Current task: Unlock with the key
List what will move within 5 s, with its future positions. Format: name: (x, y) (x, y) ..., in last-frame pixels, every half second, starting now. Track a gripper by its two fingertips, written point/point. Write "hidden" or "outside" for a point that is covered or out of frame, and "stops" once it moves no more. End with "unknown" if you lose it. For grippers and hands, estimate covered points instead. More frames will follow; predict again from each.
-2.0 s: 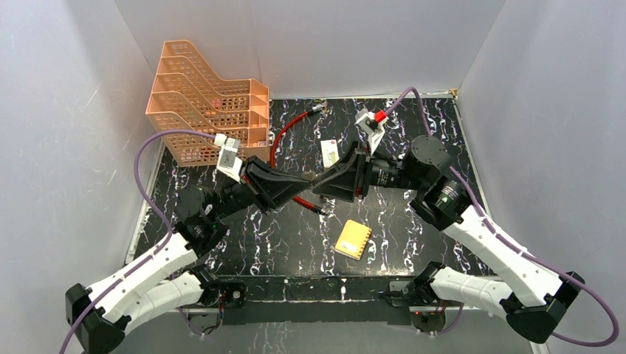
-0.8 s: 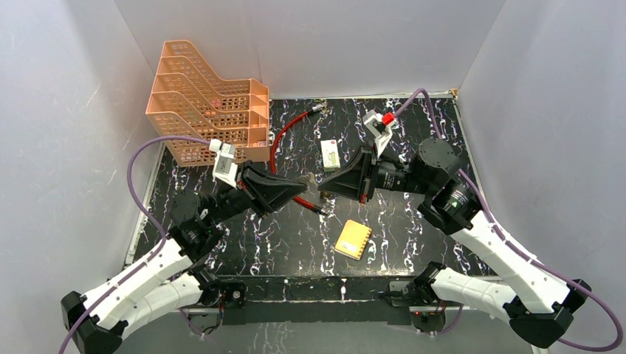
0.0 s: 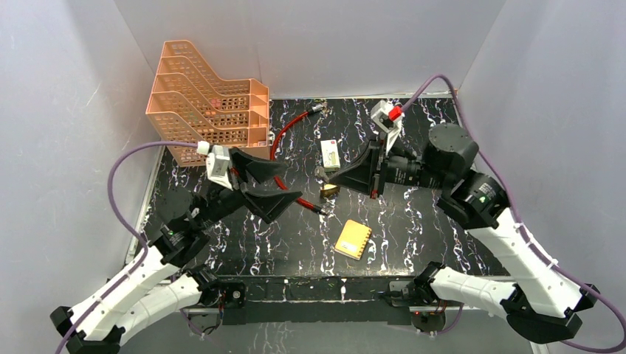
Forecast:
small metal keys: (322, 175) (329, 179) (337, 183) (338, 183) (338, 183) (338, 182) (330, 175) (319, 165) (304, 150) (296, 145) (294, 145)
robot's left gripper: (290, 164)/(301, 190) (311, 139)/(318, 183) (328, 163)/(326, 196) (333, 169)/(331, 190) (335, 172)/(334, 181) (336, 176)/(336, 178) (328, 172)/(328, 174) (308, 163)/(309, 164) (287, 146)/(288, 147) stops
robot's right gripper: (329, 178)/(329, 178) (341, 182)/(341, 182) (342, 184)/(342, 184) (343, 184)/(343, 184) (343, 184)/(343, 184) (343, 184)/(343, 184) (341, 192)/(345, 179) (332, 183)/(336, 168) (315, 151)/(318, 139) (298, 143)/(299, 137) (294, 145)/(293, 140)

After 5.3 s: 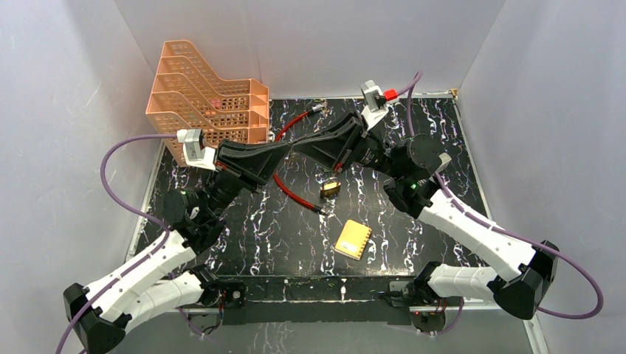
small metal keys: (292, 144) (292, 144) (304, 152) hidden hidden hidden hidden hidden hidden (337, 274) (338, 274)
robot's left gripper: (289, 142)/(289, 143) (288, 142)/(288, 143) (274, 132)/(286, 157) (321, 135)/(327, 164) (325, 160)/(326, 178) (326, 167)/(326, 176) (328, 172)/(328, 176) (328, 172)/(328, 174) (322, 166)/(322, 168) (297, 161)/(309, 178) (267, 198)/(289, 203)
robot's right gripper: (292, 144)/(292, 142) (292, 143)/(292, 143) (304, 145)/(304, 145) (319, 177)/(319, 177) (320, 181)/(320, 181) (320, 181)/(320, 181) (320, 181)/(320, 181) (321, 181)/(321, 181) (324, 183)/(324, 182) (329, 197)/(333, 190) (337, 262)/(343, 258)

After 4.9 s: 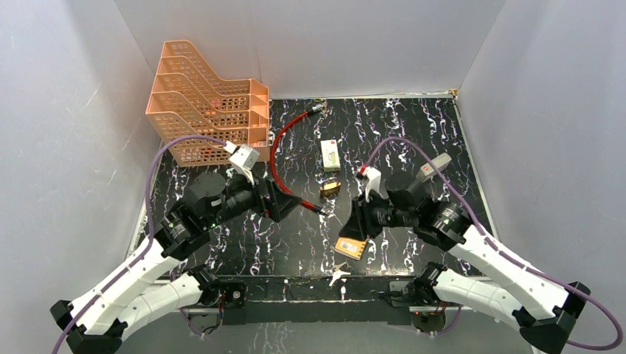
robot's left gripper: (280, 186)/(302, 198) (252, 195)/(273, 196) (239, 199)/(262, 197) (238, 201)/(261, 198) (238, 201)/(261, 198) (238, 200)/(261, 197) (245, 195)/(268, 194) (242, 198)/(265, 196) stops
robot's right gripper: (339, 233)/(344, 229) (327, 278)/(335, 273) (326, 274)/(333, 270) (327, 273)/(334, 269) (334, 273)/(336, 272) (324, 252)/(324, 252) (324, 239)/(328, 238) (320, 261)/(328, 259) (323, 265)/(332, 264) stops

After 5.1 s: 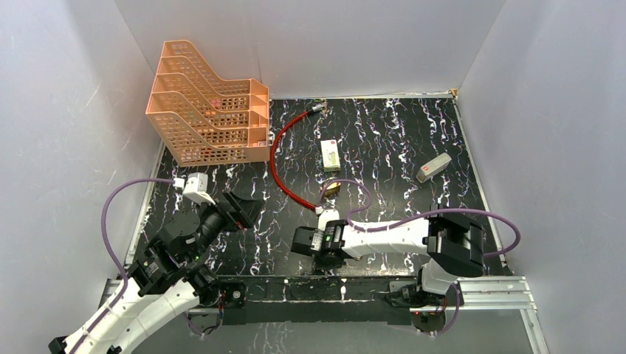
small metal keys: hidden hidden hidden hidden (318, 198) (318, 197) (318, 197) (318, 197) (313, 203) (301, 216) (304, 228)
robot's left gripper: (241, 201)/(264, 199) (241, 201)/(264, 199) (264, 191)/(281, 199) (292, 189)/(303, 200) (304, 195)/(311, 202) (310, 195)/(314, 198) (314, 194)/(317, 196) (316, 193)/(317, 194) (310, 190)/(310, 190) (297, 222)/(297, 223) (303, 234)/(303, 235)
robot's right gripper: (325, 265)/(329, 265) (321, 255)/(326, 255) (316, 207)/(321, 207) (318, 189)/(322, 190) (316, 184)/(321, 185) (316, 183)/(320, 184) (316, 181)/(320, 182) (315, 181)/(319, 182) (300, 178)/(321, 183) (322, 212)/(332, 195) (316, 238)/(317, 216)

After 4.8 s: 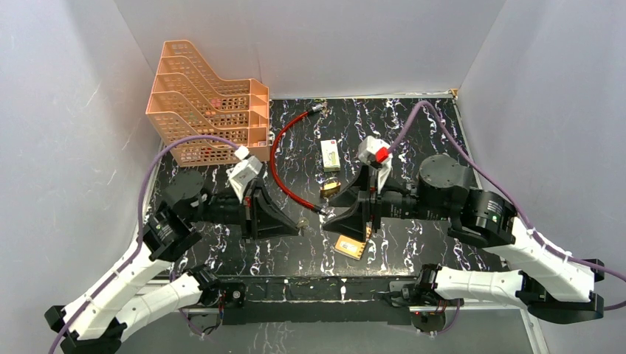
small metal keys: (302, 226) (305, 232) (296, 239) (287, 238) (283, 231) (288, 223) (293, 219) stops
robot's left gripper: (299, 229)/(299, 231) (300, 238)/(300, 239) (296, 242)/(296, 243) (293, 240)/(293, 241) (296, 222)/(297, 223) (279, 230)/(280, 230) (289, 219)/(290, 220) (290, 222)/(291, 223) (298, 224)/(298, 225) (292, 227)/(293, 228) (291, 225)/(292, 227)
robot's right gripper: (321, 224)/(327, 203) (314, 240)/(314, 220) (306, 237)/(305, 218) (297, 232)/(300, 210) (332, 208)/(344, 192) (339, 210)/(350, 195) (318, 231)/(323, 211) (310, 231)/(311, 205) (303, 226)/(304, 201) (302, 222)/(302, 212) (296, 226)/(296, 220)

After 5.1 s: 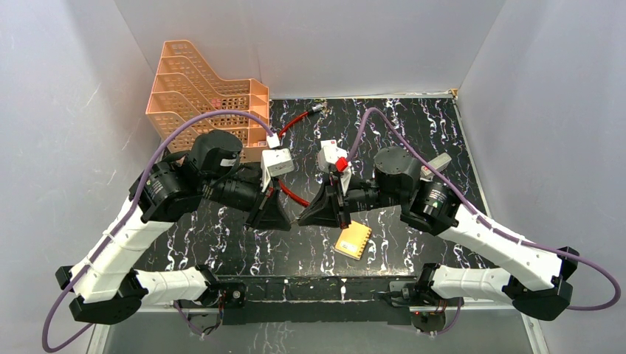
small metal keys: (294, 222) (296, 219) (326, 189) (364, 166) (367, 173) (375, 176) (378, 176) (379, 174) (379, 174) (365, 177) (339, 185)
brass padlock: hidden (331, 189) (331, 189) (331, 189) (331, 189) (331, 189) (331, 189) (331, 187) (332, 185) (314, 164) (296, 164)
robot's left gripper: (291, 226)/(291, 228) (289, 212)/(294, 228) (260, 181)/(277, 211) (275, 185)/(300, 184) (303, 179)/(329, 188) (310, 178)/(327, 196) (319, 183)/(328, 199) (327, 182)/(332, 192) (331, 188)/(333, 191) (316, 166)/(319, 169) (291, 174)/(294, 175)
robot's right gripper: (297, 221)/(297, 221) (300, 217)/(300, 217) (333, 191)/(333, 191) (371, 168)/(371, 168) (373, 178)/(373, 178) (381, 178)/(381, 178) (382, 178)/(382, 178) (383, 177)/(383, 177) (383, 177)/(383, 177) (370, 179)/(370, 179) (333, 186)/(333, 186)

